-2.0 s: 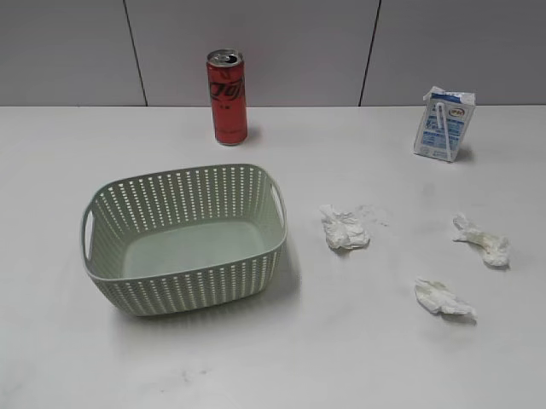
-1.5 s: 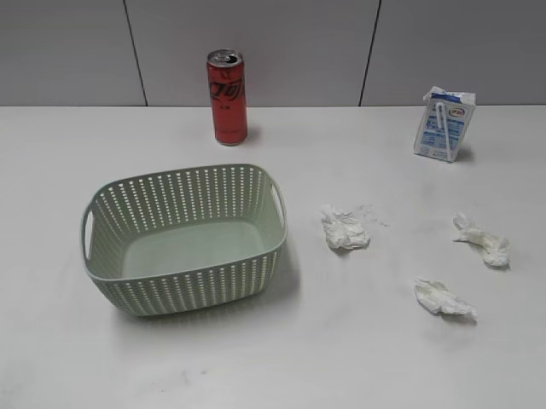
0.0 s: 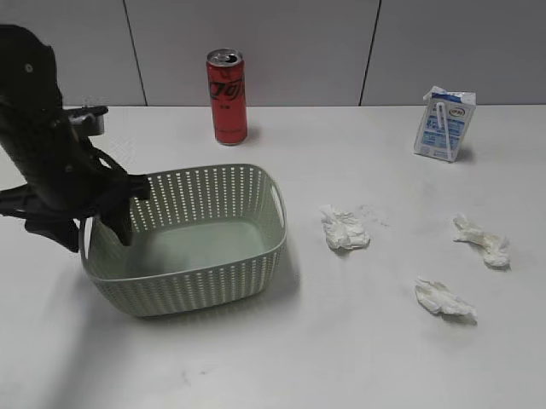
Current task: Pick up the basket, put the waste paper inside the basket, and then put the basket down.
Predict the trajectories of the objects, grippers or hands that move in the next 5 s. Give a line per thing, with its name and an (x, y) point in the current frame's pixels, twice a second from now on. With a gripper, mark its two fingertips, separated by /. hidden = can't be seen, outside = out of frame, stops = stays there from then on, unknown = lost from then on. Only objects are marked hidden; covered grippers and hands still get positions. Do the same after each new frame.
green perforated plastic basket: (185, 239) (181, 245) (176, 251) (174, 254) (174, 254) (174, 253) stops
robot's left gripper: (83, 242)/(128, 241) (102, 256)/(121, 255) (92, 242)/(93, 242) (82, 244)/(83, 244) (67, 224)/(67, 224) (67, 226)/(68, 226) (68, 226)/(69, 226) (69, 226)/(69, 226) (72, 227)/(72, 227) stops
robot's right gripper: outside outside outside outside outside outside (475, 238)/(517, 231) (467, 253)/(508, 247) (527, 133)/outside outside outside

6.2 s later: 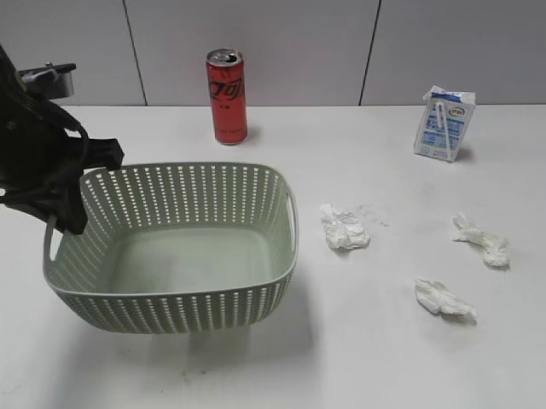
long twisted white tissue: (483, 241) (483, 241) (483, 241) (480, 236) (475, 202) (404, 100) (261, 102) (208, 177) (199, 259) stops
robot's right gripper: outside (506, 202)/outside (465, 237)/(499, 230) (463, 244)/(487, 240) (483, 204)/(483, 204) (404, 91)/(405, 91) (243, 79)/(243, 79) (180, 205)/(223, 184) (252, 143)/(307, 128) (432, 251)/(478, 233) (419, 299)/(461, 281)

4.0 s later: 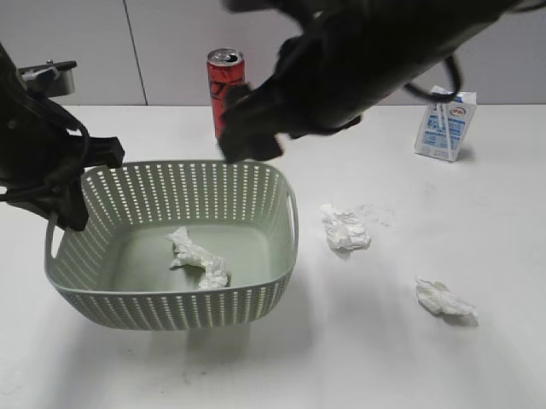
crumpled white tissue wad: (345, 228) (345, 228) (345, 228) (345, 228) (345, 228) (345, 228) (345, 228) (345, 228) (345, 228) (346, 227) (354, 196)
robot's right gripper: (231, 152)/(287, 136) (432, 239)/(479, 222) (419, 295)/(461, 278) (421, 311)/(455, 298) (431, 283)/(436, 281) (241, 126)/(248, 122) (172, 205)/(217, 177) (310, 121)/(356, 114) (328, 208)/(367, 198) (330, 236)/(363, 227) (349, 215)/(350, 215)

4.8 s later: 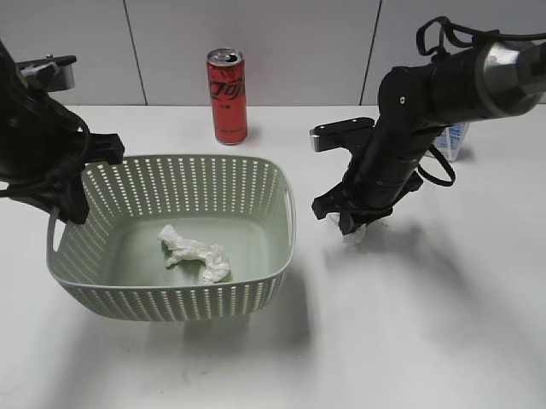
green perforated plastic basket: (172, 237) (172, 238) (171, 240) (170, 243) (171, 245) (183, 239) (200, 230) (217, 220) (226, 197) (221, 205) (222, 210)
long twisted white tissue: (195, 253) (194, 254) (193, 256) (192, 259) (189, 263) (198, 257) (212, 247) (225, 237) (233, 215) (228, 223) (229, 226)
crumpled white tissue wad: (349, 225) (336, 133) (269, 102) (219, 178) (233, 226) (244, 235) (255, 227) (265, 218) (271, 194) (268, 206) (269, 213)
robot's left gripper: (80, 217)/(80, 217) (79, 217)/(80, 217) (78, 219)/(79, 219) (76, 222)/(77, 222) (74, 224)/(75, 224) (83, 225)/(83, 225) (109, 212)/(110, 212) (135, 208)/(136, 208) (149, 184)/(149, 184) (140, 187)/(154, 187) (88, 129)/(147, 133)
robot's right gripper: (345, 231)/(348, 231) (358, 126)/(359, 125) (231, 96)/(233, 96) (184, 162)/(237, 141) (392, 117)/(443, 110) (532, 146)/outside outside outside stops

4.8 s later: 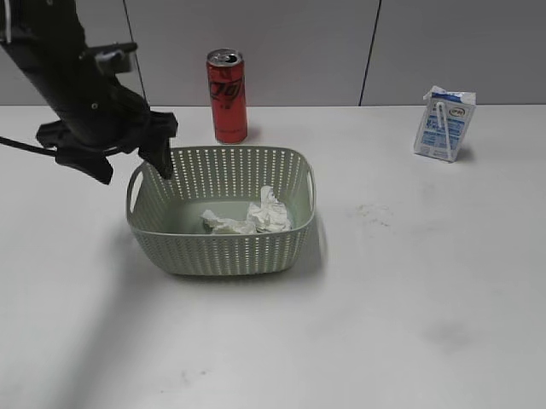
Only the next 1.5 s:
robot's left gripper: (114, 172)/(169, 174) outside outside outside

